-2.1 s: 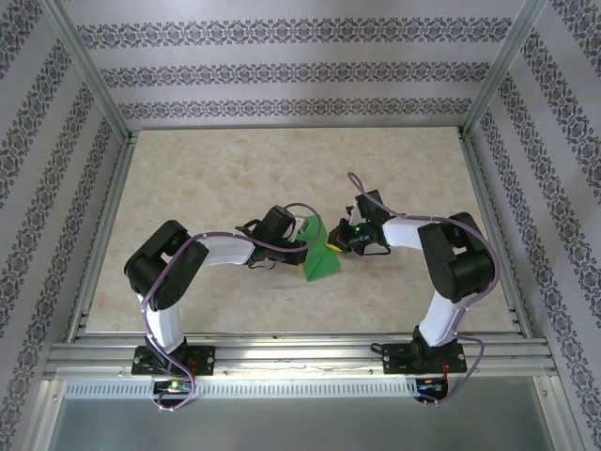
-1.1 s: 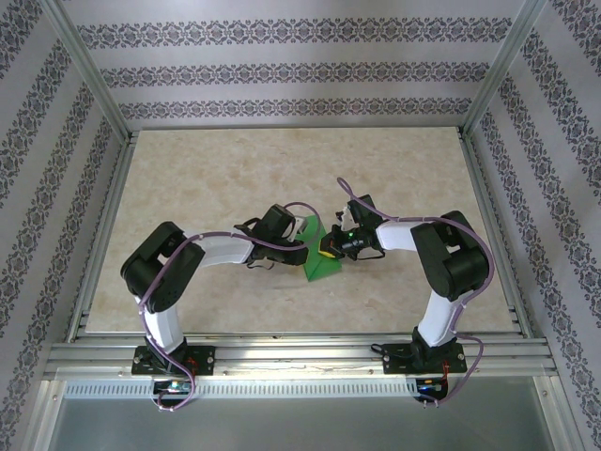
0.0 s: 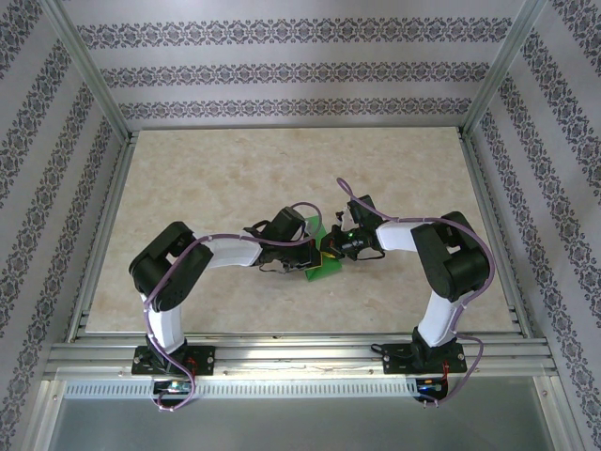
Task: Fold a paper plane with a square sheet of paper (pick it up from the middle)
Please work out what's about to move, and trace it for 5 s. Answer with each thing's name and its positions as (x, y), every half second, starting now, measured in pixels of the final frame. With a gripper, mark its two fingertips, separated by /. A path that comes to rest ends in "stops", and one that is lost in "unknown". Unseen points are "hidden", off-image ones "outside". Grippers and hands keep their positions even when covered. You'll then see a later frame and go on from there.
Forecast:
robot's left gripper: (320, 264)/(321, 263) (317, 272)/(318, 272) (314, 280)/(315, 280) (317, 270)/(318, 270) stops
robot's right gripper: (320, 251)/(320, 251) (320, 251)/(320, 251) (320, 251)/(320, 251) (320, 251)/(320, 251) (320, 251)/(321, 252) (319, 253)/(319, 253) (321, 256)/(321, 256) (329, 244)/(330, 244) (322, 255)/(322, 255) (332, 244)/(332, 244) (325, 243)/(325, 243)

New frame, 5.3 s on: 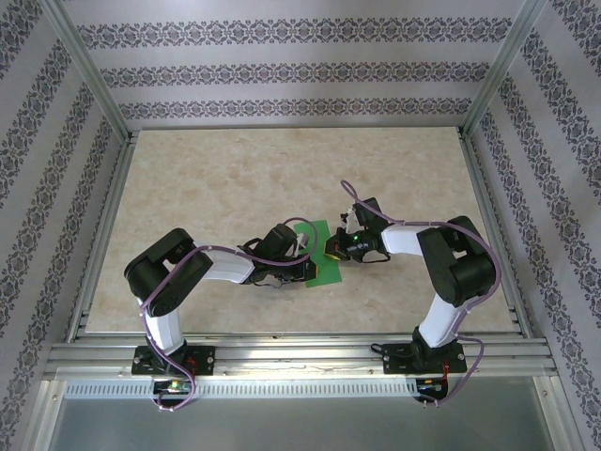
robot's left gripper: (316, 275)/(316, 275) (327, 261)/(327, 260) (321, 267)/(321, 267) (305, 283)/(306, 283) (307, 279)/(308, 279) (308, 259)/(309, 259) stops
robot's right gripper: (325, 253)/(325, 253) (324, 253)/(324, 253) (323, 253)/(323, 254) (323, 254)/(323, 254) (323, 254)/(323, 254) (323, 253)/(323, 253) (316, 258)/(316, 258) (330, 251)/(330, 251) (330, 246)/(332, 248) (334, 270)/(341, 273) (329, 273)/(336, 276)

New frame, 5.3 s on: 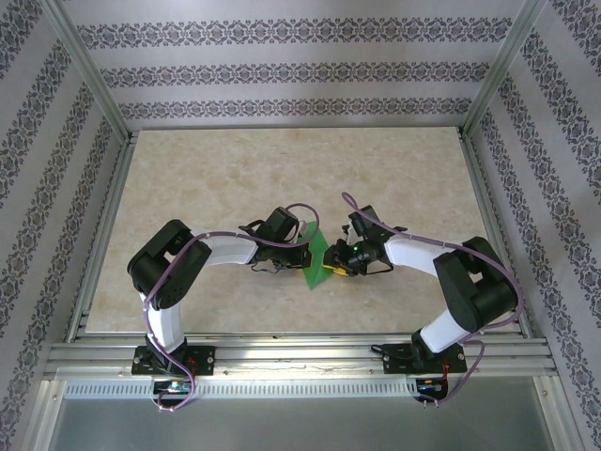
green paper sheet: (316, 256) (316, 256) (316, 256) (316, 255) (327, 243) (350, 226) (319, 253) (304, 258) stops
robot's left gripper: (309, 264)/(310, 264) (309, 264)/(310, 264) (309, 264)/(310, 264) (304, 266)/(307, 266) (292, 242)/(302, 242) (250, 239)/(280, 239) (220, 242)/(249, 238) (241, 251)/(261, 249) (268, 262)/(282, 259) (276, 267)/(290, 263) (279, 267)/(291, 261)
robot's right gripper: (324, 264)/(332, 269) (320, 251)/(329, 257) (320, 252)/(325, 256) (321, 253)/(321, 253) (332, 238)/(332, 238) (360, 220)/(360, 220) (320, 245)/(322, 243) (298, 243)/(309, 242) (315, 252)/(317, 253) (315, 259)/(316, 259) (315, 258)/(316, 258)

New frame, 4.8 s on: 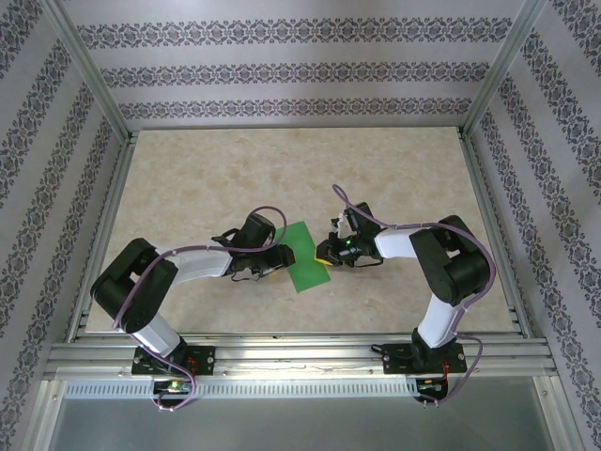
robot's left gripper: (279, 266)/(292, 261) (279, 266)/(289, 261) (280, 265)/(288, 261) (284, 254)/(292, 250) (283, 256)/(292, 252) (282, 258)/(292, 254) (284, 258)/(293, 253) (284, 258)/(293, 252) (289, 253)/(295, 249) (291, 251)/(292, 251) (287, 249)/(288, 248)
robot's right gripper: (315, 258)/(316, 259) (315, 258)/(315, 258) (315, 258)/(315, 258) (315, 258)/(315, 258) (315, 258)/(315, 258) (315, 258)/(315, 258) (315, 258)/(315, 258) (315, 258)/(315, 258) (314, 258)/(316, 258) (313, 256)/(316, 258) (300, 268)/(308, 262)

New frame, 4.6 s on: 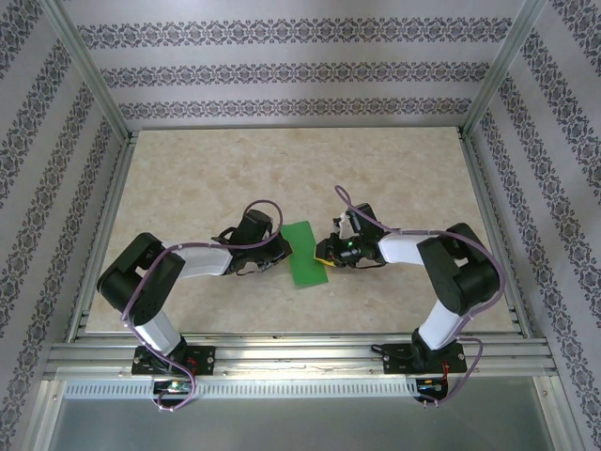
robot's left gripper: (290, 252)/(291, 251) (287, 249)/(287, 248) (286, 249)/(287, 248) (287, 248)/(287, 248) (286, 248)/(287, 247) (275, 250)/(282, 245) (281, 226)/(292, 221) (297, 238)/(303, 236) (297, 246)/(301, 244) stops
robot's right gripper: (314, 256)/(318, 259) (298, 280)/(306, 270) (294, 290)/(300, 274) (296, 280)/(300, 270) (298, 272)/(299, 271) (297, 273)/(297, 272) (295, 277)/(295, 277) (295, 276)/(295, 276) (296, 269)/(296, 269) (297, 271)/(298, 271) (301, 269)/(301, 269)

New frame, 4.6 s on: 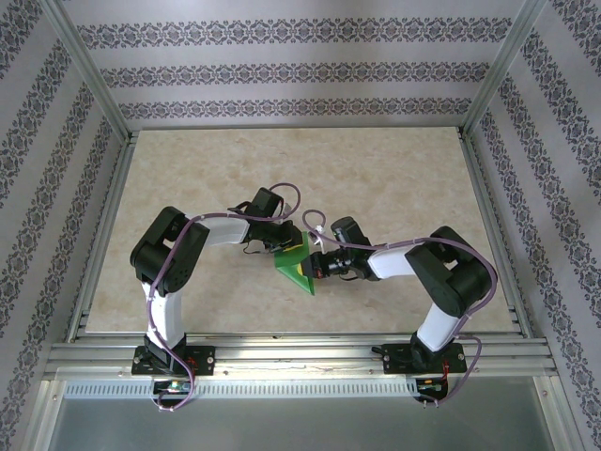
robot's left gripper: (297, 245)/(301, 244) (297, 245)/(301, 244) (297, 245)/(301, 244) (297, 245)/(301, 244) (297, 245)/(302, 244) (297, 245)/(302, 244) (298, 245)/(302, 243) (291, 239)/(296, 237) (287, 268)/(288, 268) (294, 266)/(295, 266) (293, 267)/(295, 266)

